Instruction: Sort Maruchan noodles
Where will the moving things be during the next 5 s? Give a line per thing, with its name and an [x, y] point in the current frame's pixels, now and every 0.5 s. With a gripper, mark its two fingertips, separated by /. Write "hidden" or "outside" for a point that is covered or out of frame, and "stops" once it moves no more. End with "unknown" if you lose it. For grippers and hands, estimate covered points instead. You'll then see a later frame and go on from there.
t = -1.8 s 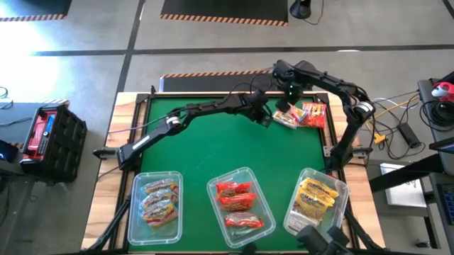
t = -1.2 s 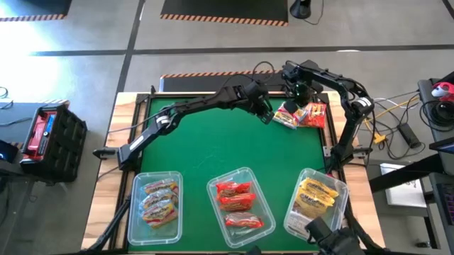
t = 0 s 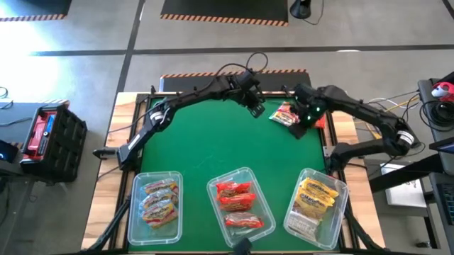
clear bin of yellow noodle packets: [316, 208] [316, 208] [318, 218] [314, 222] [309, 223] stops
robot's left gripper: [256, 104]/[258, 105] [250, 102]/[252, 104] [248, 96]/[249, 97] [245, 91]/[246, 92] [245, 90]/[246, 91] stops
robot's right gripper: [295, 133]/[298, 130] [301, 155]/[304, 152] [307, 183]/[310, 179] [295, 188]/[296, 184] [294, 155]/[297, 152] [294, 126]/[297, 125] [296, 114]/[298, 113] [294, 105]/[296, 104] [292, 102]/[294, 101] [288, 92]/[290, 90] [290, 96]/[291, 95]

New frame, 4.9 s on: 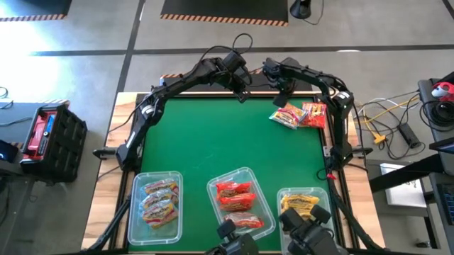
clear bin of yellow noodle packets: [307, 224] [303, 227] [303, 227] [303, 227] [303, 227] [303, 227] [303, 227] [303, 227] [303, 227] [302, 229] [300, 231]
robot's right gripper: [290, 96]/[291, 94] [289, 102]/[290, 100] [290, 101]/[291, 99] [301, 97]/[302, 96] [306, 106]/[307, 105] [302, 113]/[302, 113] [293, 109]/[293, 109] [290, 104]/[290, 104] [286, 100]/[286, 100] [280, 100]/[280, 99] [282, 108]/[282, 108]

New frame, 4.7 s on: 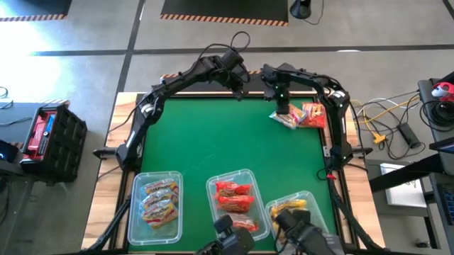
white and orange noodle packet: [288, 115] [287, 118] [281, 114] [276, 112] stops
clear bin of yellow noodle packets: [302, 229] [299, 232] [295, 234] [292, 235] stops
robot's left gripper: [240, 86]/[241, 88] [239, 85]/[241, 86] [240, 83]/[241, 85] [240, 83]/[241, 85] [240, 83]/[241, 84] [240, 83]/[241, 84] [239, 83]/[241, 85] [238, 84]/[240, 85] [232, 86]/[233, 87] [242, 108]/[242, 110] [234, 123]/[233, 124]
robot's right gripper: [284, 105]/[284, 105] [278, 110]/[278, 110] [271, 108]/[271, 108] [261, 106]/[261, 106] [268, 99]/[268, 99] [291, 104]/[291, 104] [280, 103]/[282, 101] [252, 100]/[254, 99] [263, 128]/[264, 126] [271, 134]/[273, 132] [278, 136]/[281, 134]

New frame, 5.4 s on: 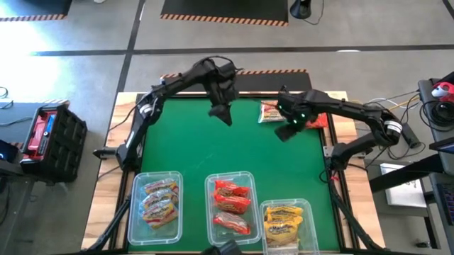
clear bin of yellow noodle packets: [289, 235] [289, 235] [289, 235] [289, 235] [289, 235] [298, 232] [310, 227] [322, 223] [324, 219] stops
robot's left gripper: [230, 126]/[230, 126] [234, 124]/[235, 125] [234, 121]/[235, 122] [234, 120]/[235, 121] [234, 120]/[235, 121] [234, 120]/[235, 121] [235, 120]/[236, 121] [236, 119]/[237, 120] [238, 118]/[239, 119] [245, 113]/[245, 114] [249, 114]/[249, 116]
robot's right gripper: [287, 134]/[290, 132] [280, 163]/[282, 161] [277, 196]/[279, 192] [276, 207]/[277, 199] [281, 206]/[282, 197] [297, 206]/[297, 204] [313, 193]/[313, 193] [318, 191]/[318, 190] [321, 191]/[320, 183] [301, 158]/[304, 153] [286, 133]/[291, 131]

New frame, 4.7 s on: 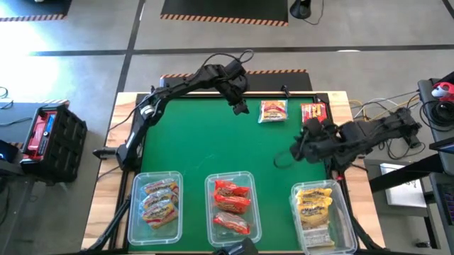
white and orange noodle packet: [273, 111] [273, 111] [273, 111] [273, 111] [273, 111] [273, 111] [273, 111] [273, 111] [273, 111] [272, 111] [263, 114]
robot's left gripper: [247, 112]/[248, 113] [248, 115]/[249, 116] [251, 112]/[251, 113] [252, 106]/[252, 107] [237, 106]/[237, 107] [231, 92]/[231, 93] [227, 75]/[228, 76] [228, 70]/[229, 71] stops
robot's right gripper: [295, 140]/[299, 136] [281, 127]/[285, 125] [276, 115]/[279, 113] [272, 122]/[275, 117] [272, 120]/[275, 114] [272, 119]/[275, 113] [274, 120]/[276, 115] [269, 123]/[271, 119] [268, 110]/[269, 106] [275, 109]/[275, 107] [264, 118]/[265, 116]

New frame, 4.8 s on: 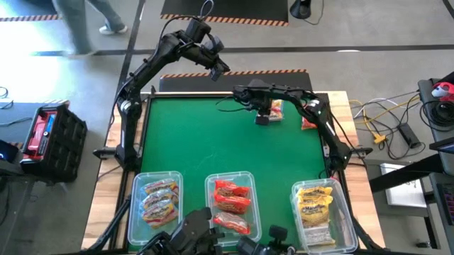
white and orange noodle packet: [270, 110] [254, 118] [239, 126] [241, 129] [242, 131] [240, 129] [240, 129] [247, 131] stops
clear bin of red noodle packets: [233, 208] [229, 206] [224, 204] [222, 204] stops
robot's left gripper: [228, 69]/[229, 70] [227, 68]/[228, 70] [223, 74]/[224, 75] [222, 73]/[223, 74] [216, 71]/[217, 73] [214, 73]/[215, 74] [214, 74]/[215, 75] [212, 77]/[213, 78] [211, 87]/[213, 88] [220, 98]/[222, 98] [232, 107]/[233, 108]
robot's right gripper: [270, 111]/[270, 109] [245, 126]/[246, 125] [250, 122]/[250, 121] [243, 124]/[243, 122] [248, 135]/[249, 134] [246, 127]/[246, 126] [236, 127]/[235, 125] [248, 134]/[249, 133] [246, 126]/[247, 124] [256, 127]/[257, 126] [261, 127]/[262, 126]

